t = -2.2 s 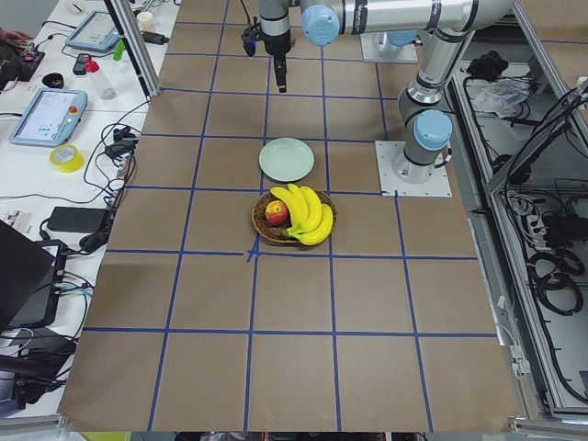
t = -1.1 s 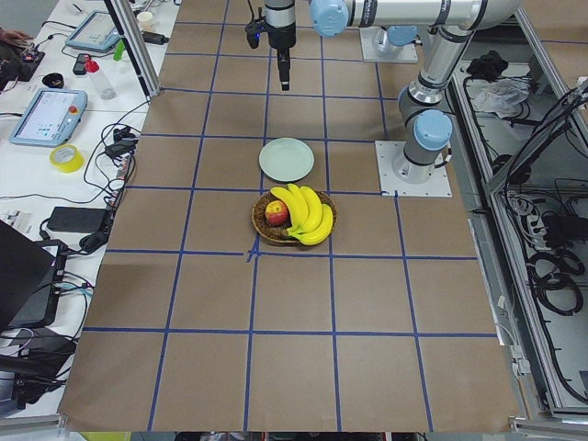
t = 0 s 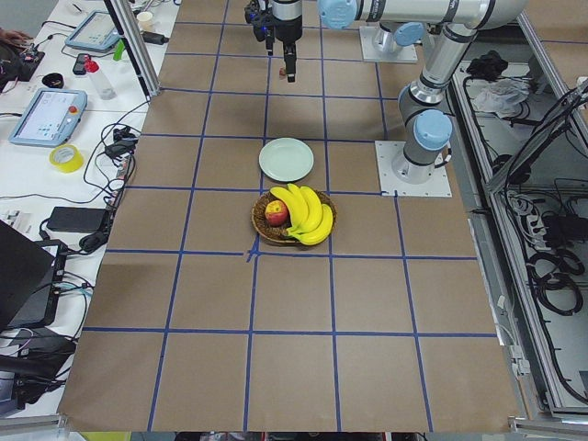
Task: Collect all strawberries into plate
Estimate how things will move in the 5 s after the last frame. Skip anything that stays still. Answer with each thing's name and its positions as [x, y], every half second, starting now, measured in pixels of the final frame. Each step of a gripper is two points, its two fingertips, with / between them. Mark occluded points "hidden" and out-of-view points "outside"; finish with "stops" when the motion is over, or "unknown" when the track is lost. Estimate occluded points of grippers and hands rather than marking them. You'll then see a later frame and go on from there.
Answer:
red strawberry: [283, 72] [283, 72] [281, 77] [280, 83] [278, 88] [280, 104] [280, 111] stops
robot's right gripper: [272, 59]/[273, 47] [279, 79]/[281, 68] [282, 80]/[283, 74] [278, 78]/[279, 74] [276, 94]/[277, 90] [277, 114]/[278, 110] [280, 119]/[282, 110] [274, 93]/[275, 80] [267, 59]/[267, 45] [275, 43]/[275, 30] [283, 46]/[284, 34]

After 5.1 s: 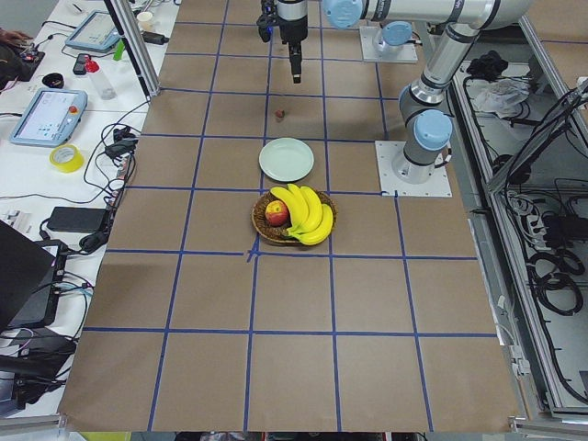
robot's right gripper: [285, 47]/[285, 35] [287, 47]/[289, 36] [290, 49]/[292, 39] [292, 49]/[293, 40] [293, 48]/[293, 39] [293, 47]/[294, 42] [292, 46]/[293, 41] [284, 53]/[285, 48] [280, 83]/[282, 78] [287, 108]/[288, 103] [289, 108]/[290, 102]

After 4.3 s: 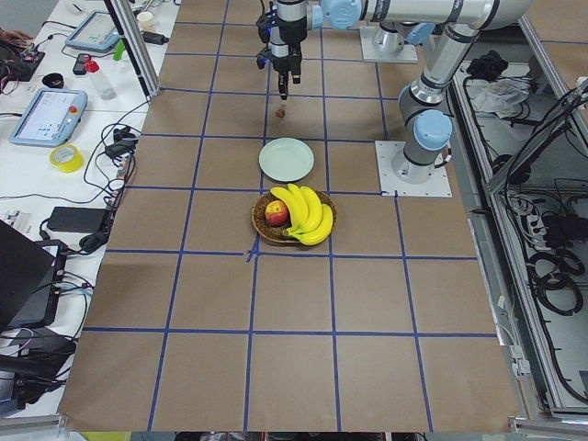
red strawberry: [284, 96] [288, 103] [291, 110] [295, 117] stops
robot's left gripper: [297, 84]/[295, 66] [297, 85]/[296, 67] [297, 85]/[295, 67] [297, 85]/[296, 68] [298, 86]/[296, 68] [296, 86]/[295, 68] [290, 94]/[289, 76] [288, 91]/[289, 73] [297, 107]/[298, 89] [299, 114]/[299, 96] [294, 120]/[293, 103]
robot's right gripper: [285, 102]/[286, 97] [289, 109]/[290, 104] [286, 101]/[288, 89] [277, 56]/[279, 45] [276, 10]/outside outside outside stops

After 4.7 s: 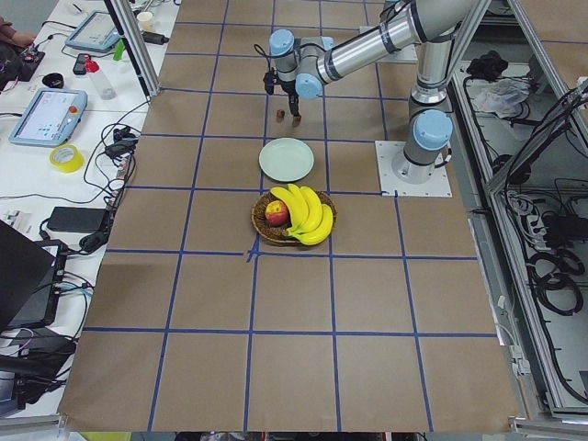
red strawberry: [297, 118] [297, 118] [297, 118] [297, 118] [289, 123] [280, 129] [276, 138] [284, 159] [276, 158] [267, 157] [268, 159]
robot's left gripper: [297, 116]/[296, 99] [294, 121]/[293, 105] [296, 123]/[295, 107] [297, 124]/[296, 114] [291, 118]/[290, 112] [272, 119]/[272, 113] [275, 145]/[275, 139] [286, 164]/[286, 157] [287, 167]/[287, 154] [277, 156]/[276, 136] [269, 120]/[269, 101]

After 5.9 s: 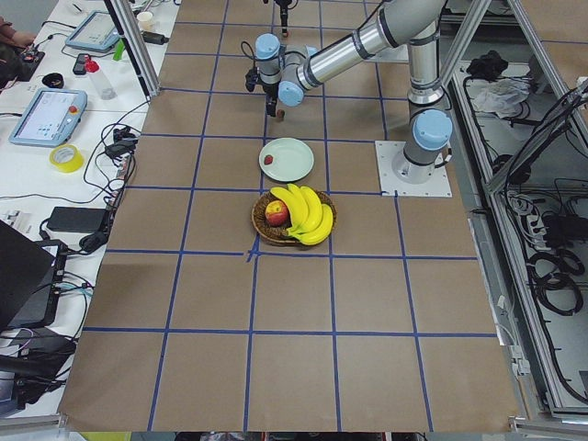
red strawberry: [280, 114] [280, 114] [280, 114] [277, 122] [274, 132] [273, 142] [278, 151] [283, 160] [286, 171] stops
red strawberry: [285, 33] hidden hidden hidden hidden hidden hidden hidden hidden [280, 106] [280, 106]
robot's left gripper: [273, 117]/[277, 99] [278, 122]/[282, 105] [280, 119]/[282, 112] [276, 115]/[277, 108] [268, 123]/[268, 117] [276, 153]/[276, 146] [282, 160]/[282, 154] [282, 162]/[281, 151] [278, 161]/[277, 142] [268, 130]/[266, 111] [270, 102]/[270, 85]
robot's right gripper: [284, 36]/[285, 25] [287, 41]/[287, 32] [287, 42]/[287, 36] [285, 39]/[285, 35] [279, 50]/[279, 46] [280, 84]/[281, 80] [280, 106]/[281, 102] [282, 107]/[284, 97] [274, 71]/[277, 60] [267, 18]/[270, 7] outside

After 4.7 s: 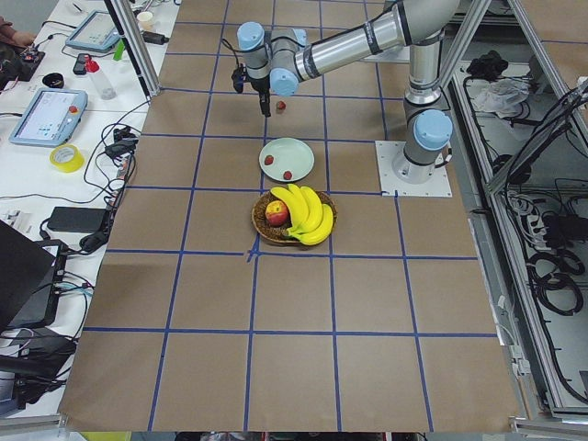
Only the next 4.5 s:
red strawberry: [280, 106] [280, 106] [280, 106] [280, 106] [280, 106] [280, 106] [271, 112] [264, 119] [272, 135] [280, 151]
robot's left gripper: [268, 116]/[267, 98] [270, 100]/[270, 82] [275, 105]/[275, 88] [277, 110]/[277, 93] [278, 112]/[278, 100] [277, 109]/[277, 103] [262, 107]/[262, 101] [262, 126]/[261, 120] [274, 145]/[274, 139] [282, 149]/[281, 140]

